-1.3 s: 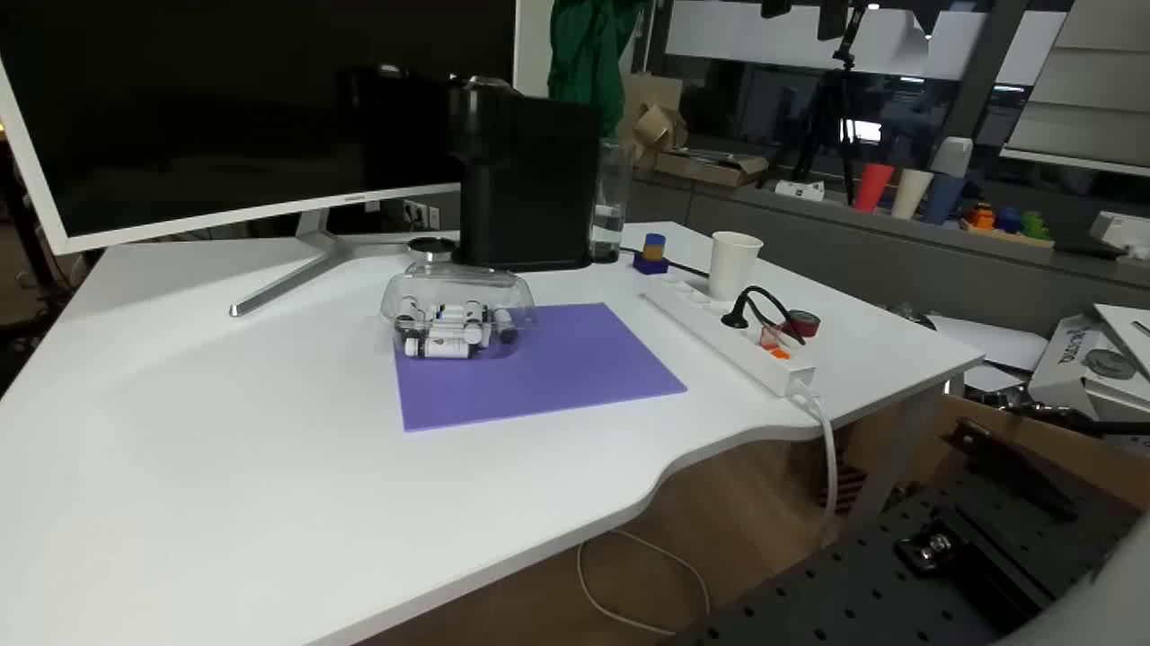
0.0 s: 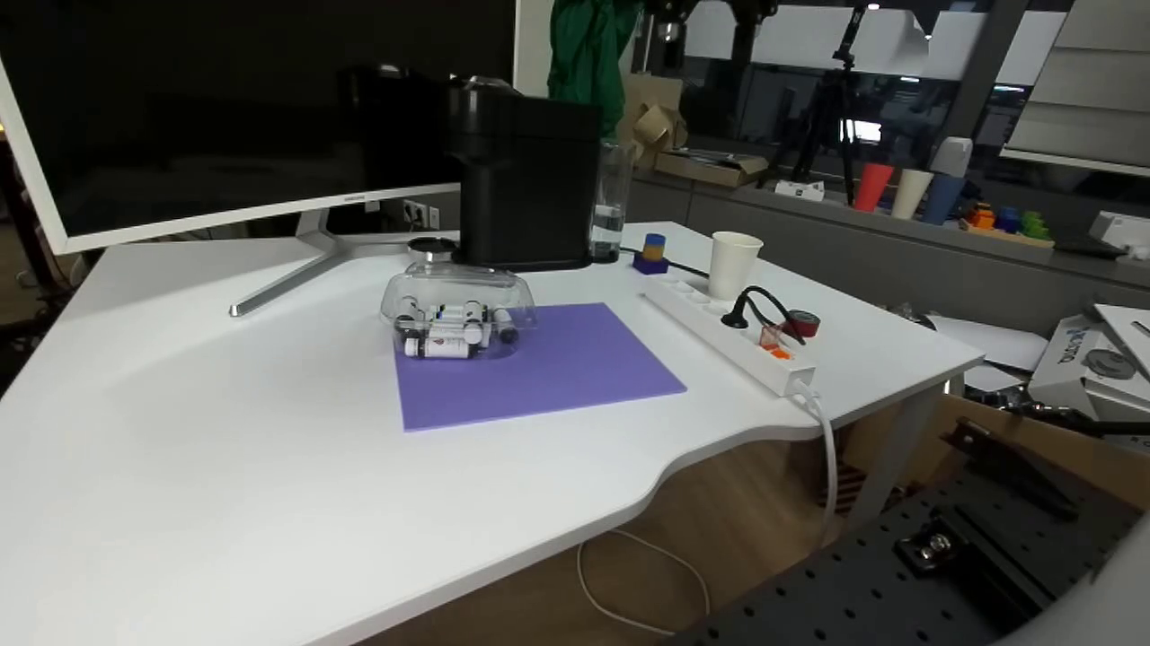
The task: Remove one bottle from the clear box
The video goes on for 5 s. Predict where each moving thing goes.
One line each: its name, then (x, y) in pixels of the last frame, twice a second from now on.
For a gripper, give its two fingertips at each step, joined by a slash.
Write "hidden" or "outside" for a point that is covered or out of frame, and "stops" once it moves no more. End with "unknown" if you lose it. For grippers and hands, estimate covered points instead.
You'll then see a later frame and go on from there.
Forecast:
small white-capped bottle: (473, 323) (473, 323) (473, 323) (473, 323) (473, 323) (473, 323) (471, 323) (468, 312) (510, 267) (570, 275) (581, 301)
gripper: (734, 65)/(675, 69) (641, 171)/(580, 181) (574, 227)/(512, 237) (557, 231)/(496, 241) (503, 269)/(441, 279) (494, 294)/(430, 303) (480, 312)/(445, 317) (471, 308)/(452, 310) (508, 257)/(490, 259) (578, 265)/(561, 268) (591, 304)/(575, 308)

